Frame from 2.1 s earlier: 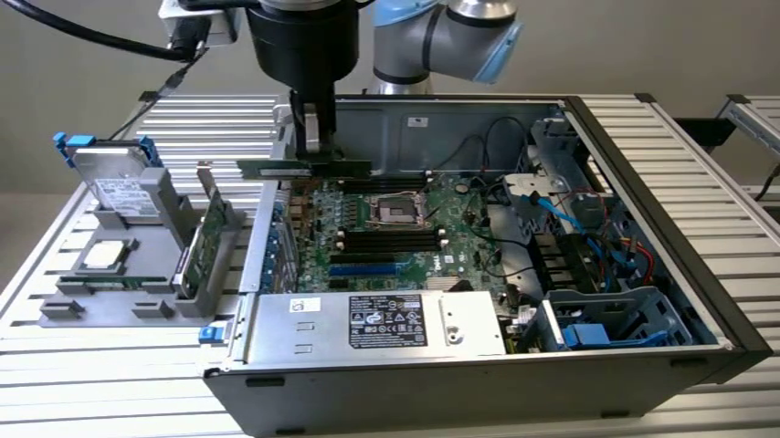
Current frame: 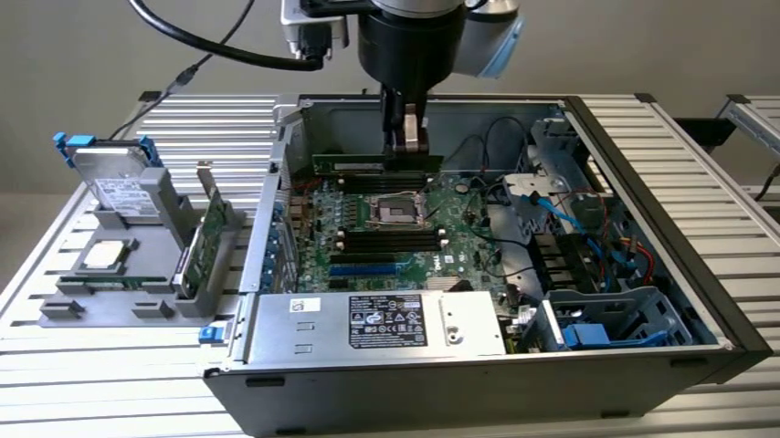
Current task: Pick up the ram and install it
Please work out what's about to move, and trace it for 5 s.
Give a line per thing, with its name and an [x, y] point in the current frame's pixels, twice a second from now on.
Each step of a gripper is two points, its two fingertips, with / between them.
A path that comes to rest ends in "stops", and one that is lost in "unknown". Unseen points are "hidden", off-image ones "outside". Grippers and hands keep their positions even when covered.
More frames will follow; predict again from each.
green RAM stick: [378, 164] [382, 170] [386, 175] [392, 178] [397, 181] stops
gripper: [395, 162]/[395, 164] [398, 167]/[398, 170] [401, 172]/[402, 174] [412, 174]/[412, 176] [416, 176]/[416, 178] [416, 177]/[417, 179] [415, 178]/[416, 180] stops

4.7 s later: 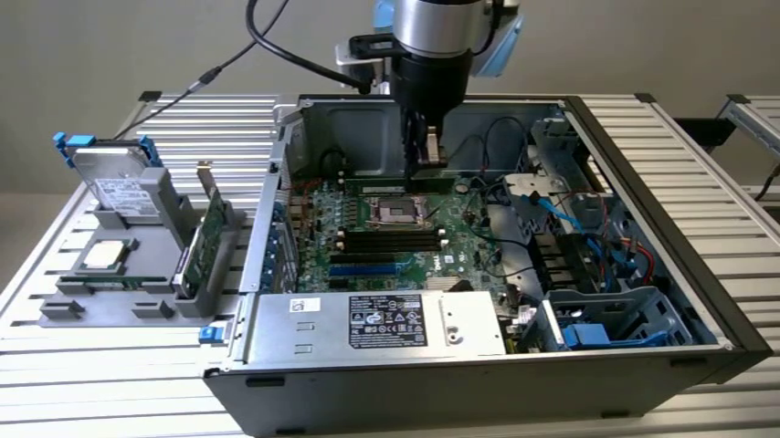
green RAM stick: [399, 187] [398, 187] [397, 186] [397, 187] [397, 187] [397, 188] [396, 193] [395, 197] [394, 202] [392, 207] [392, 211]
gripper: [412, 184]/[413, 186] [411, 182]/[412, 184] [411, 182]/[411, 184] [411, 182]/[411, 184] [411, 182]/[411, 184] [410, 184]/[410, 186] [409, 189]/[409, 191] [408, 193]/[408, 195] [407, 198]/[407, 200] [405, 202]/[405, 204] [403, 207]/[404, 209]

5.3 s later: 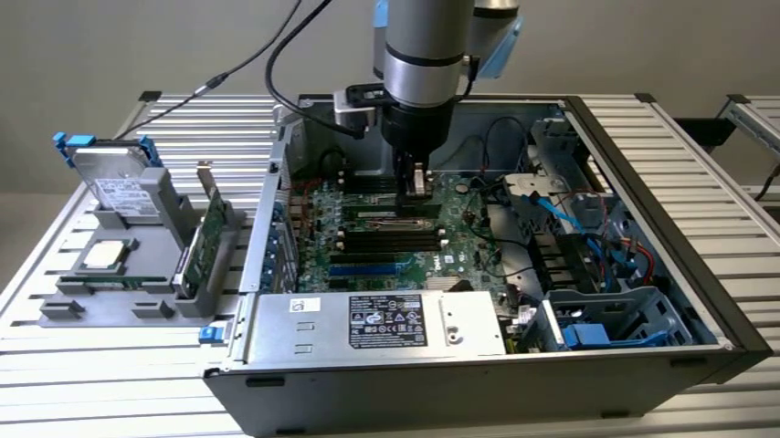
green RAM stick: [391, 214] [391, 219] [391, 222] [391, 223] [392, 225] [392, 227] [392, 229] stops
gripper: [403, 210]/[403, 212] [403, 215]/[403, 217] [402, 218]/[403, 220] [402, 220]/[402, 221] [402, 222]/[402, 223] [404, 224]/[404, 226] [404, 225]/[404, 227] stops

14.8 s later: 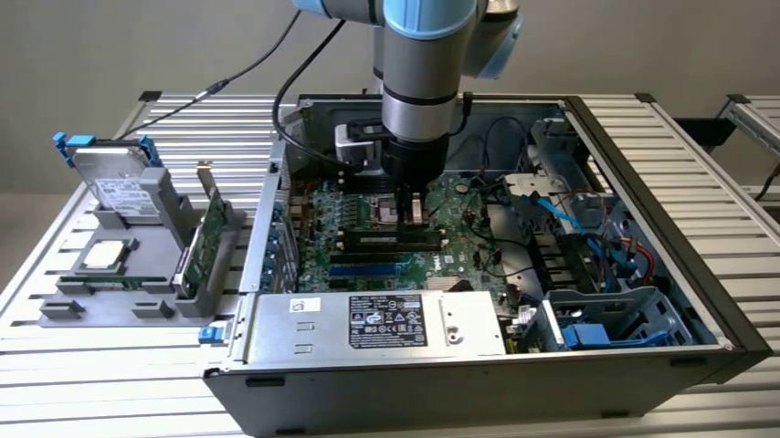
gripper: [404, 235]/[405, 237] [404, 235]/[405, 237] [404, 230]/[406, 242] [404, 218]/[407, 234] [404, 210]/[407, 226] [404, 214]/[406, 222] [405, 218]/[405, 218] stops

